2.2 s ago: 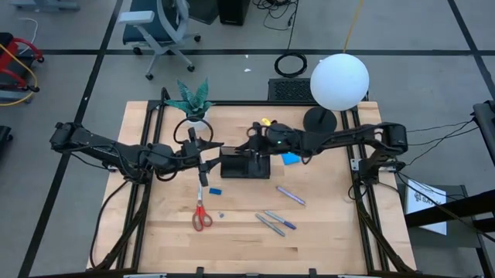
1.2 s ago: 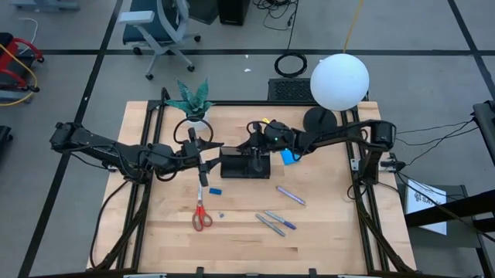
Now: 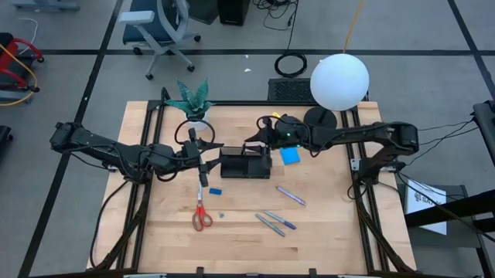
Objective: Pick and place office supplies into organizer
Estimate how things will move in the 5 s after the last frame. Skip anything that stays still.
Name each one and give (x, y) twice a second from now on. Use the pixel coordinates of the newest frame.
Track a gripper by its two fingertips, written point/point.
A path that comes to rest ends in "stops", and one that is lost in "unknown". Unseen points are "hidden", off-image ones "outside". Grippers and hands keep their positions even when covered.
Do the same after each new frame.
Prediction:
lavender marker: (291, 195) (291, 195) (291, 195) (291, 195) hidden hidden hidden hidden (280, 174) (271, 170) (261, 167)
robot's left gripper: (224, 145)/(227, 156) (224, 145)/(227, 157) (224, 145)/(227, 157) (224, 145)/(227, 157) (224, 145)/(227, 157) (224, 145)/(227, 157) (224, 145)/(227, 157) (224, 145)/(227, 157) (224, 145)/(227, 157) (227, 152)/(228, 165) (237, 157)/(238, 170)
robot's right gripper: (244, 146)/(244, 141) (251, 162)/(251, 156) (266, 177)/(266, 172) (284, 185)/(285, 180) (293, 194)/(294, 189) (292, 199)/(293, 195) (294, 199)/(294, 198) (291, 196)/(292, 195) (279, 173)/(279, 172) (259, 161)/(259, 160) (252, 164)/(252, 163)

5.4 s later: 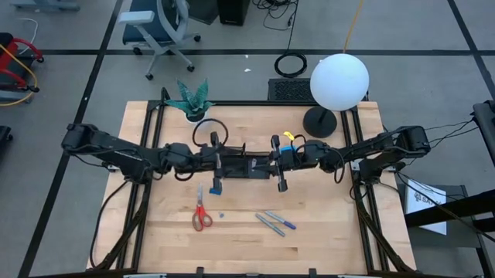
lavender marker: (254, 164) (254, 164) (254, 164) (254, 164) (252, 166) (249, 169) (243, 169) (245, 171) (251, 176) (256, 177) (262, 178)
robot's left gripper: (243, 153)/(244, 165) (246, 154)/(246, 166) (257, 156)/(257, 169) (263, 160)/(263, 170) (262, 165)/(262, 168) (257, 169)/(257, 171) (252, 170)/(252, 173) (255, 168)/(255, 170) (260, 170)/(260, 171) (263, 168)/(263, 170) (274, 174)/(273, 176)
robot's right gripper: (252, 166)/(252, 165) (252, 166)/(252, 165) (252, 166)/(252, 165) (252, 166)/(252, 165) (252, 166)/(252, 165) (253, 168)/(253, 161) (256, 177)/(257, 170) (262, 176)/(262, 178) (257, 185)/(257, 190) stops

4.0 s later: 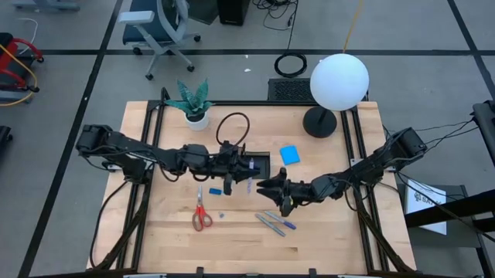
lavender marker: (251, 176) (256, 177) (262, 178) (266, 178) (264, 173) (256, 162) (247, 151) (246, 152) (245, 152) (241, 153) (236, 154)
robot's left gripper: (260, 170)/(260, 171) (263, 168)/(263, 170) (274, 174)/(273, 176) (274, 171)/(274, 175) (269, 159)/(269, 170) (254, 156)/(257, 166) (230, 156)/(233, 164) (210, 147)/(213, 154) (203, 147)/(204, 154) stops
robot's right gripper: (257, 185)/(257, 190) (256, 184)/(256, 189) (255, 184)/(255, 188) (257, 183)/(257, 184) (260, 179)/(260, 179) (259, 153)/(260, 152) (246, 150)/(247, 149) (247, 154)/(247, 153) (247, 153)/(247, 152) (237, 149)/(237, 148) (236, 151)/(236, 150)

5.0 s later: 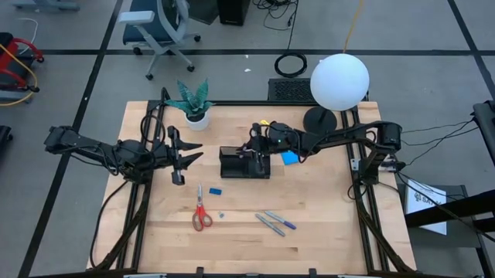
robot's left gripper: (202, 146)/(203, 153) (202, 146)/(203, 153) (202, 146)/(203, 153) (204, 152)/(204, 159) (218, 162)/(218, 170) stops
robot's right gripper: (236, 151)/(236, 150) (235, 152)/(235, 146) (247, 160)/(246, 153) (263, 176)/(261, 170) (261, 167)/(261, 161) (269, 188)/(267, 182) (273, 200)/(271, 194) (285, 209)/(285, 203) (283, 215)/(284, 210) (281, 220)/(283, 214) (281, 223)/(283, 218)

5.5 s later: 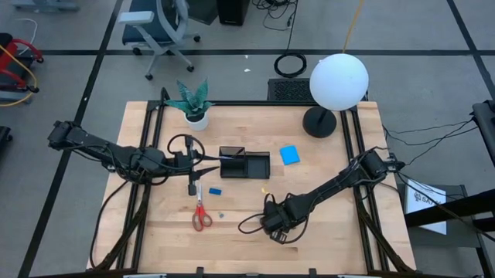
grey marker with blue cap: hidden hidden hidden hidden hidden (280, 192) (266, 175) (258, 169) (257, 169) (255, 171) (251, 173)
robot's left gripper: (219, 159)/(220, 167) (219, 159)/(220, 167) (219, 159)/(220, 167) (219, 159)/(220, 167) (219, 159)/(220, 167) (219, 158)/(220, 165) (219, 157)/(220, 165) (220, 159)/(220, 166) (228, 161)/(228, 169) (235, 162)/(235, 169) (247, 167)/(247, 175)
robot's right gripper: (287, 224)/(289, 220) (285, 220)/(287, 216) (284, 223)/(285, 218) (283, 222)/(284, 219) (284, 219)/(284, 218) (282, 198)/(283, 197) (266, 176)/(267, 175) (256, 168)/(256, 166) (254, 168)/(254, 167) (253, 171)/(253, 169) (249, 172)/(249, 171)

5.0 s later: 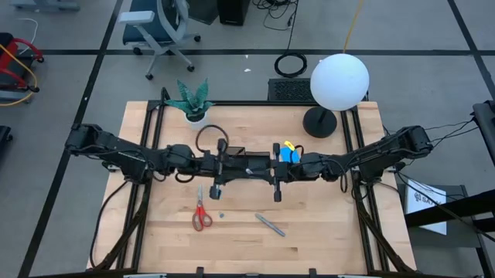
grey marker with blue cap: (251, 173) (250, 173) (250, 173) (248, 175) (245, 178) (243, 183) (245, 185) (251, 186) (255, 181) (262, 166) (266, 154)
robot's left gripper: (247, 167)/(247, 175) (252, 169)/(251, 177) (255, 171)/(255, 175) (255, 174)/(254, 177) (249, 178)/(249, 180) (249, 180)/(248, 182) (252, 179)/(251, 181) (258, 181)/(258, 183) (260, 172)/(258, 179) (249, 164)/(247, 177) (238, 163)/(238, 174)
robot's right gripper: (249, 172)/(249, 171) (249, 173)/(249, 171) (249, 173)/(249, 171) (249, 177)/(249, 170) (260, 185)/(261, 174) (256, 187)/(256, 190) (248, 189)/(248, 196) (245, 188)/(245, 191) (247, 186)/(247, 187) (261, 157)/(261, 157) (255, 152)/(256, 150)

